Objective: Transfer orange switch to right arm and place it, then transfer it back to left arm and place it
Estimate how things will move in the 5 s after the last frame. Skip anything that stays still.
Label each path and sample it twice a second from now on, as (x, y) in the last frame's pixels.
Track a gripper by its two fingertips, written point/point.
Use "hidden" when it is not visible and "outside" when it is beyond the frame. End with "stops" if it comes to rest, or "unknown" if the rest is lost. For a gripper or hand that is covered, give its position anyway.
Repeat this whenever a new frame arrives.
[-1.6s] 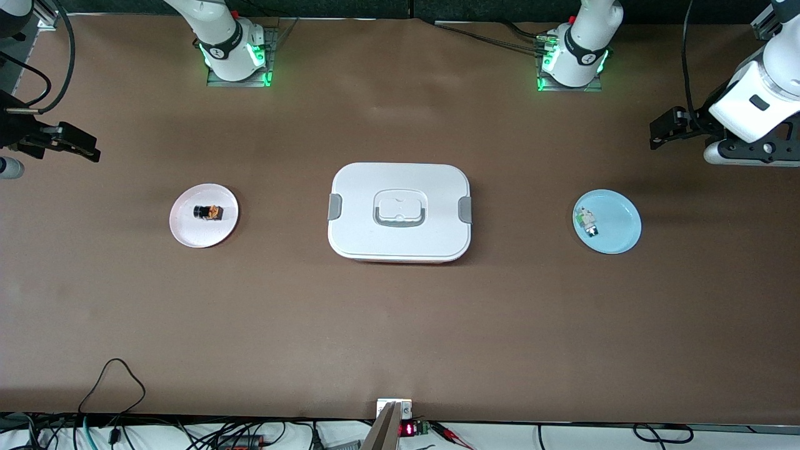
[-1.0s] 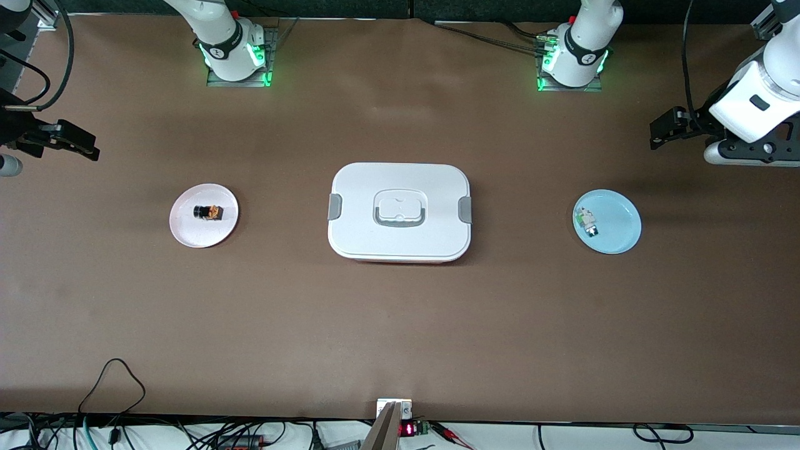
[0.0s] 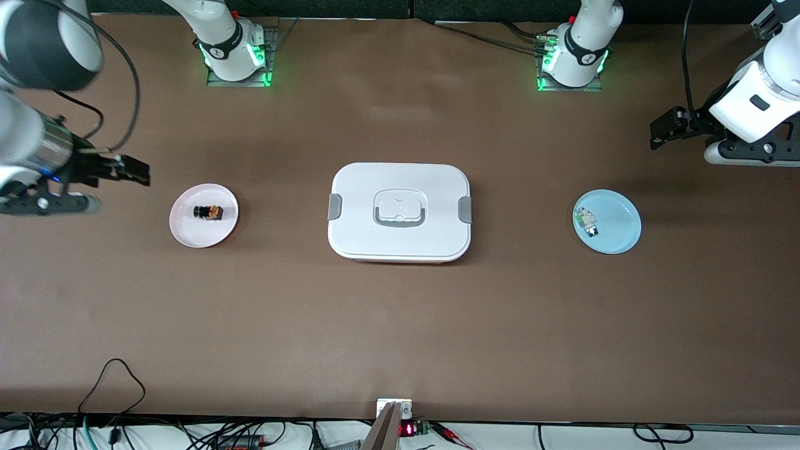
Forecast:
robot's right gripper: (99, 183)/(145, 182) (130, 214)/(172, 213) (163, 225)/(199, 224) (171, 219)/(205, 221) (183, 218)/(215, 219) (186, 212)/(218, 214) (186, 210)/(217, 212) (187, 212)/(219, 214) (190, 213)/(221, 215) (192, 213)/(223, 215) (199, 215)/(222, 215)

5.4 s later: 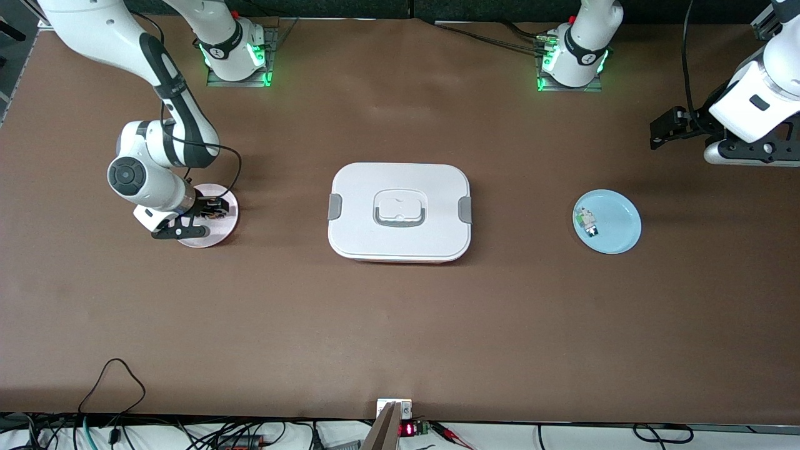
orange and black switch: (210, 211) (203, 208) (191, 223) (207, 227) (240, 220) (285, 211) (330, 202) (361, 196) (392, 190) (422, 185) (422, 185)
robot's left gripper: (652, 145)/(703, 147) (652, 145)/(703, 147) (652, 145)/(703, 147) (650, 145)/(700, 147) (649, 145)/(699, 147) (632, 138)/(674, 143) (577, 143)/(593, 150) (520, 185)/(518, 184) (435, 189)/(442, 192) (427, 184)/(435, 189) (414, 183)/(424, 188)
robot's right gripper: (199, 214)/(222, 213) (188, 213)/(215, 210) (169, 234)/(198, 225) (189, 241)/(218, 224) (246, 231)/(267, 200) (290, 223)/(301, 185) (336, 221)/(340, 182) (397, 199)/(396, 160) (429, 201)/(430, 161) stops

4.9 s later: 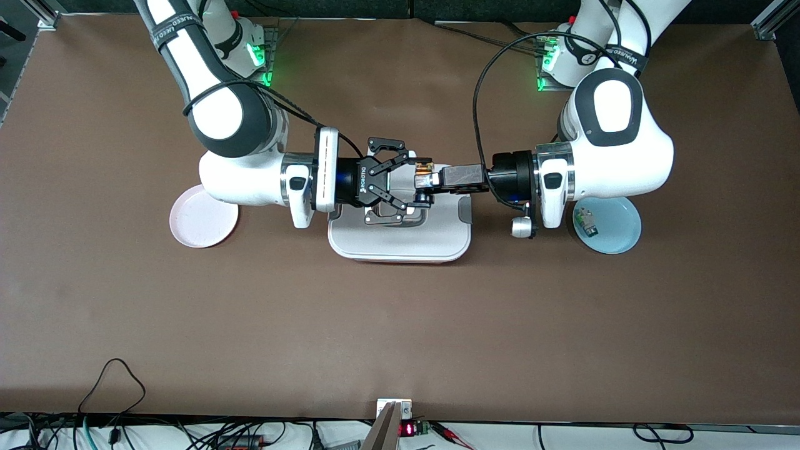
orange and black switch: (422, 185) (422, 185) (422, 185) (437, 185) (510, 178) (565, 195) (586, 212) (604, 224) (613, 227) stops
robot's left gripper: (415, 182)/(425, 188) (412, 187)/(417, 190) (412, 187)/(417, 190) (424, 186)/(431, 190) (498, 178)/(509, 184) (558, 185)/(570, 197) (585, 202)/(592, 218) (608, 217)/(610, 233) (609, 217)/(611, 232) (607, 216)/(610, 231) (620, 218)/(628, 251)
robot's right gripper: (431, 202)/(432, 163) (430, 203)/(431, 164) (427, 207)/(429, 161) (415, 219)/(419, 166) (338, 256)/(346, 207) (273, 266)/(287, 222) (230, 245)/(257, 221) (183, 211)/(222, 204) (103, 176)/(154, 175) (57, 180)/(107, 185) (43, 163)/(91, 169)

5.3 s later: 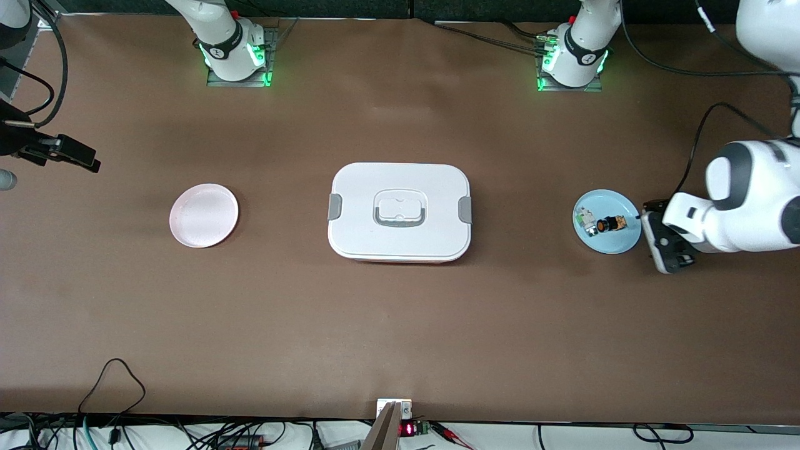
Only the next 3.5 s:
robot's left gripper: (639, 219)/(652, 254) (636, 201)/(670, 228) (645, 164)/(694, 172) (652, 149)/(703, 144) (639, 138)/(689, 136) (649, 145)/(699, 146) stops
robot's right gripper: (47, 161)/(95, 167) (46, 152)/(94, 158) (47, 153)/(94, 158) (45, 153)/(94, 156) (41, 151)/(90, 154) stops

